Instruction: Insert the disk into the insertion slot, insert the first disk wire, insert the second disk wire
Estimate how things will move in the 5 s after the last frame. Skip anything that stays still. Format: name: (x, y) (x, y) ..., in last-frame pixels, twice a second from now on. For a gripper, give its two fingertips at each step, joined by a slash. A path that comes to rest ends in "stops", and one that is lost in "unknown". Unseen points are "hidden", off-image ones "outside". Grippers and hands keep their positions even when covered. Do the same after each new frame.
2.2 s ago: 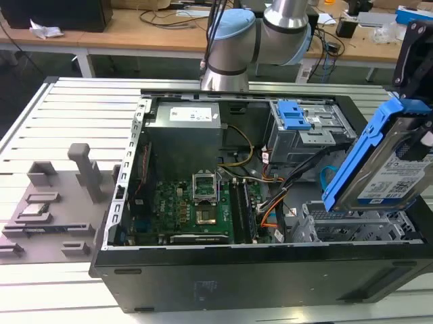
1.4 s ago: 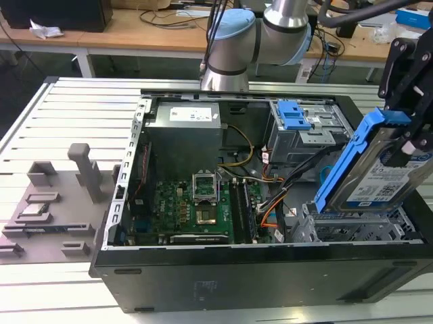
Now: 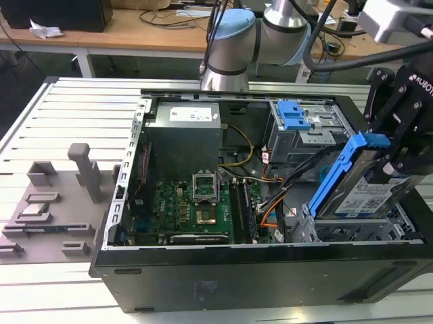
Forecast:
hard disk in blue caddy: (365, 180) (358, 190) (352, 200) (345, 211) (339, 221) stops
black two-finger gripper: (374, 181)/(371, 169) (371, 185)/(366, 171) (368, 190)/(360, 174) (365, 194)/(355, 176) (363, 198)/(350, 178) (363, 198)/(351, 180) (364, 196)/(355, 182) (364, 195)/(358, 184) (365, 193)/(361, 186) (365, 181)/(362, 174) (361, 173)/(357, 167)

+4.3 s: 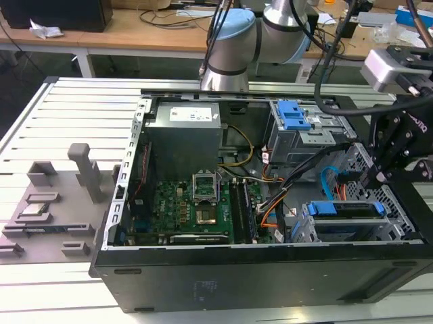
black two-finger gripper: (368, 186)/(364, 180) (362, 175)/(359, 169) (359, 171)/(356, 165) (359, 171)/(354, 164) (359, 173)/(353, 164) (357, 178)/(350, 169) (355, 180)/(350, 172) (354, 180)/(351, 175) (356, 183)/(352, 178) (359, 190)/(356, 186) (362, 198)/(358, 194)

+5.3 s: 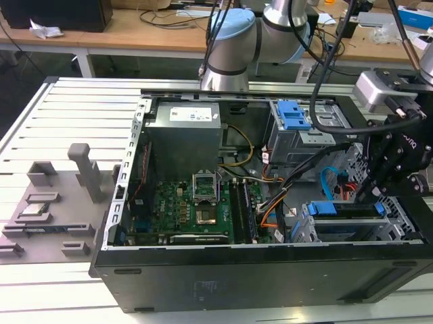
black two-finger gripper: (363, 203)/(360, 198) (363, 205)/(359, 200) (361, 207)/(358, 202) (362, 208)/(358, 202) (367, 203)/(362, 195) (373, 192)/(369, 184) (379, 182)/(374, 174) (379, 182)/(374, 174) (379, 182)/(374, 174) (378, 182)/(372, 173) (375, 182)/(367, 170)

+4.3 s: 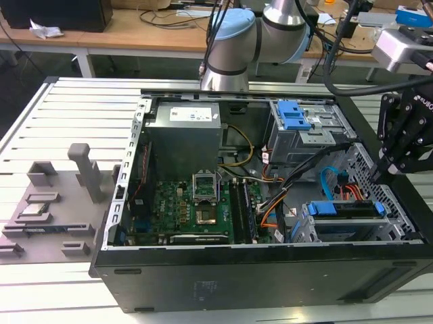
black two-finger gripper: (379, 182)/(374, 174) (376, 182)/(369, 171) (374, 181)/(364, 168) (363, 181)/(354, 166) (346, 181)/(339, 169) (343, 182)/(338, 173) (342, 185)/(337, 179) (343, 191)/(339, 185) (344, 197)/(340, 191) (347, 200)/(343, 194) (350, 204)/(346, 197)

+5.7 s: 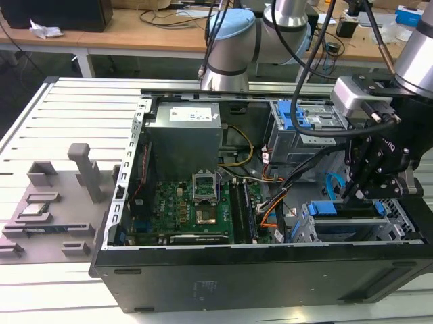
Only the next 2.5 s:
black two-finger gripper: (349, 206)/(345, 200) (349, 207)/(345, 201) (348, 208)/(344, 201) (354, 197)/(349, 189) (360, 185)/(356, 177) (366, 177)/(361, 170)

